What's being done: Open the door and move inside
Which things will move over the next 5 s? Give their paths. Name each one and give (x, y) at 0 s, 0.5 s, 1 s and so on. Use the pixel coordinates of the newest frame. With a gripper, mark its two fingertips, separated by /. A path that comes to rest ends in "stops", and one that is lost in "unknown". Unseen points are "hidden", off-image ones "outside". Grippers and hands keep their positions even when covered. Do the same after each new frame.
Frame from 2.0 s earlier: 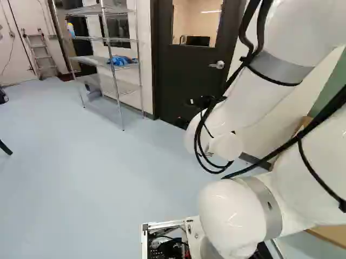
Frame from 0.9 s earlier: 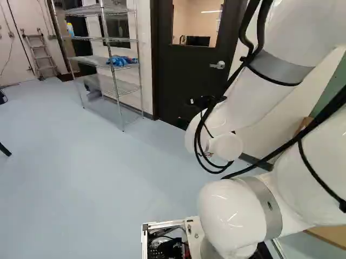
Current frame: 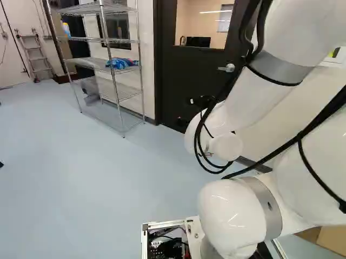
dark door with window: (199, 61) (192, 63) (182, 66) (170, 70) (157, 74) (141, 77) (125, 81) (114, 85) (119, 87) (123, 88) (123, 88)

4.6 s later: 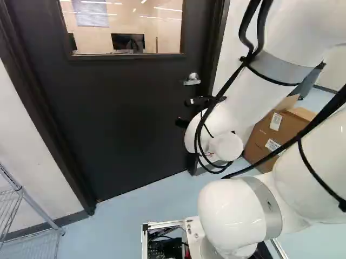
robot's right gripper: (179, 117)/(202, 116) (179, 116)/(202, 115) (178, 109)/(202, 108) (178, 101)/(201, 100) (177, 93)/(200, 92) (174, 86)/(197, 84) (171, 80)/(193, 76) (169, 74)/(191, 69) (169, 73)/(190, 69) (168, 78)/(189, 74) (168, 84)/(188, 79)

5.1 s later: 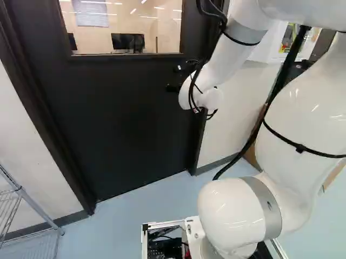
dark door with window: (123, 88) (123, 88) (123, 88) (123, 88) (123, 87) (123, 87) (122, 87) (120, 86) (119, 86) (117, 85) (115, 85)
robot's right gripper: (168, 85)/(188, 81) (168, 90)/(187, 86) (167, 96)/(187, 92) (167, 101)/(186, 97) (167, 103)/(186, 99) (166, 101)/(184, 97) (164, 98)/(182, 95) (161, 95)/(179, 93) (158, 93)/(176, 92) (156, 91)/(172, 91) (151, 90)/(167, 89)

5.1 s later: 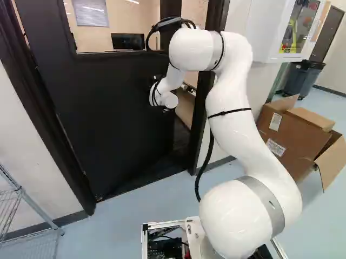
dark door with window: (114, 85) (111, 84) (109, 83) stops
robot's right gripper: (150, 90)/(166, 89) (145, 89)/(161, 88) (141, 88)/(157, 87) (140, 87)/(156, 87) (141, 89)/(157, 88) (144, 91)/(161, 90) (149, 93)/(166, 92) (152, 95)/(170, 94) (155, 98)/(174, 97) (159, 101)/(179, 100) (164, 104)/(184, 103)

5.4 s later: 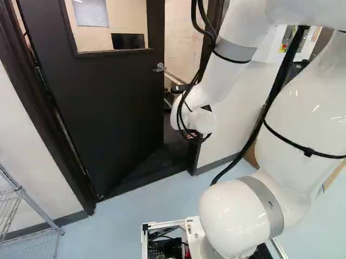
dark door with window: (107, 83) (107, 83) (107, 83) (107, 83) (108, 83) (114, 84) (119, 86) (130, 87) (145, 89) (151, 91) (154, 92)
robot's right gripper: (168, 107)/(189, 106) (174, 110)/(196, 110) (178, 112)/(201, 112) stops

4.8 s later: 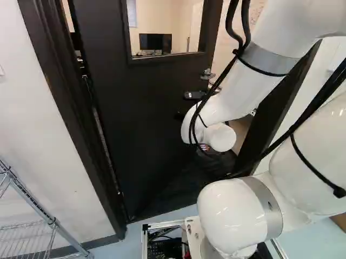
dark door with window: (154, 92) (155, 92) (155, 92) (155, 92) (155, 92) (155, 92) (154, 92) (150, 91) (145, 90) (141, 88) (137, 87)
robot's right gripper: (178, 112)/(201, 112) (178, 112)/(201, 112) (176, 111)/(199, 111) (174, 109)/(196, 110) (171, 108)/(193, 109) (168, 106)/(190, 108) (164, 105)/(185, 107) (158, 104)/(179, 105) (153, 103)/(174, 104) (149, 102)/(170, 103) (145, 101)/(165, 102)

